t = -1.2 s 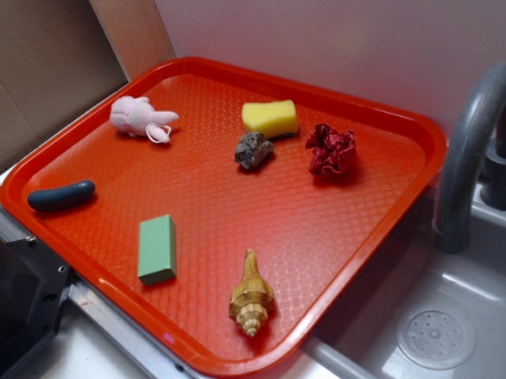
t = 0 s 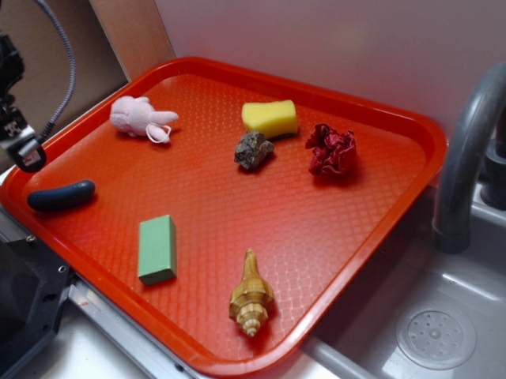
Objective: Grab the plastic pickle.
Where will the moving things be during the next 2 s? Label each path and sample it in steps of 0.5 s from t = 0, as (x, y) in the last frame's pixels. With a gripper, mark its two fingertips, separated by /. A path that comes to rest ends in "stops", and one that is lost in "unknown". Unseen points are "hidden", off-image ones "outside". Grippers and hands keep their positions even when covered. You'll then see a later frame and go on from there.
dark green plastic pickle: (62, 197) (62, 197) (62, 197) (62, 197) (38, 144)
robot's right gripper: (22, 128)/(42, 151) (11, 129)/(39, 152) (67, 168)/(82, 194) (91, 182)/(99, 206) (76, 133)/(87, 146)

